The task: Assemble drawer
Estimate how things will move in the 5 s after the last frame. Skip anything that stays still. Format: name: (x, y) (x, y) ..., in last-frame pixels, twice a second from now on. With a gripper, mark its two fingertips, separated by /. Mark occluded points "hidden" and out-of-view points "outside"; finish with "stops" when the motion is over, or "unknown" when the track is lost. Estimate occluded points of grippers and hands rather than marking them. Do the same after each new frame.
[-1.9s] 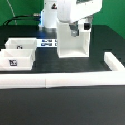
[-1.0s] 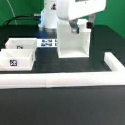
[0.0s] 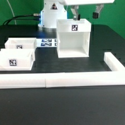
white drawer housing: (74, 38) (74, 38) (74, 38) (74, 38) (74, 38) (74, 39) (75, 40) (78, 46) (79, 51) (79, 51) (78, 51)
gripper: (79, 19)/(94, 18) (79, 17)/(96, 17) (76, 18)/(93, 18) (77, 26)/(94, 25) (83, 25)/(90, 24) (86, 25)/(87, 25) (86, 25)/(87, 25) (91, 29)/(92, 29) (94, 35)/(95, 35) (94, 34)/(95, 34) (98, 37)/(100, 37)

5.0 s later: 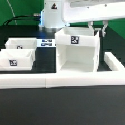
white drawer housing: (78, 51) (84, 50) (89, 49) (94, 49) (98, 51) (102, 54) stops
gripper: (98, 37)/(100, 37) (101, 37)/(102, 37) (105, 36)/(106, 36) (106, 36)/(107, 36) (107, 40)/(108, 41) (113, 44)/(113, 45) (112, 44)/(115, 45) (110, 43)/(118, 47) (108, 34)/(123, 35) (103, 32)/(121, 31) (95, 27)/(120, 23)

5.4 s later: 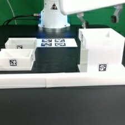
gripper: (91, 28)/(115, 23) (73, 22)/(95, 17) (64, 21)/(85, 17) (48, 27)/(69, 24) (43, 31)/(63, 28) (31, 43)/(51, 41) (29, 44)/(49, 42) (21, 49)/(42, 47) (21, 56)/(40, 55) (24, 61)/(43, 60) (29, 60)/(38, 60)

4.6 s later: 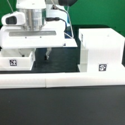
white drawer with knob: (16, 59) (17, 59) (20, 58) (28, 55) (32, 55) (35, 55) (41, 57) (46, 58) (50, 59) (53, 59) (57, 60)
gripper: (24, 61)/(43, 60) (32, 60)/(36, 60) (33, 60)/(34, 60) (43, 53)/(44, 53) (45, 52)/(46, 52) (44, 53)/(45, 52) (44, 53)/(44, 52) (43, 54)/(43, 54) (47, 55)/(47, 55) (49, 57)/(49, 56) (52, 57)/(52, 56)

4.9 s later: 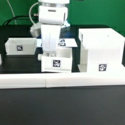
white drawer with knob: (56, 60) (59, 62) (62, 63) (64, 63) (67, 63) (67, 64) (67, 65) (68, 65) (68, 65) (70, 66) (72, 66)
gripper: (52, 57)/(52, 56) (54, 57)/(54, 57) (55, 59)/(56, 59) (58, 60)/(58, 59) (61, 60)/(61, 59) (61, 61)/(61, 60) (61, 61)/(61, 61) (61, 61)/(61, 61) (61, 61)/(61, 61) (64, 62)/(64, 61) (64, 62)/(64, 62)

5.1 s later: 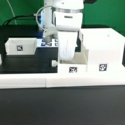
white drawer with knob: (72, 66) (71, 65) (71, 65) (71, 65) (71, 66) (71, 66) (72, 66) (72, 65) (73, 65) (74, 66) (75, 65)

